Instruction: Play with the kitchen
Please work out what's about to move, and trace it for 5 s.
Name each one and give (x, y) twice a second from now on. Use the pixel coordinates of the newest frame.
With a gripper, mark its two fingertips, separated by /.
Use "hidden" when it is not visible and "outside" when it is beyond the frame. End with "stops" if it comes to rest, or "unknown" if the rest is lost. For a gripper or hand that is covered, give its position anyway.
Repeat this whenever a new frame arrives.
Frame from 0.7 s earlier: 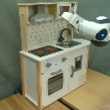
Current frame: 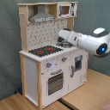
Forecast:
white robot gripper: (59, 35)/(68, 38) (58, 47)/(68, 48) (60, 58)/(69, 57) (62, 69)/(72, 65) (65, 78)/(74, 73) (68, 86)/(77, 80) (72, 92)/(80, 84) (74, 95)/(83, 87) (76, 96)/(85, 88) (78, 97)/(86, 89) (79, 97)/(87, 89)

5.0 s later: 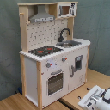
white robot gripper: (79, 97)/(87, 89) (80, 96)/(88, 88) (80, 94)/(89, 86) (81, 92)/(90, 85) (81, 90)/(90, 83) (82, 87)/(91, 81) (82, 84)/(91, 78) (84, 81)/(92, 76) (85, 79)/(93, 74) (86, 80)/(93, 75) (86, 80)/(92, 75)

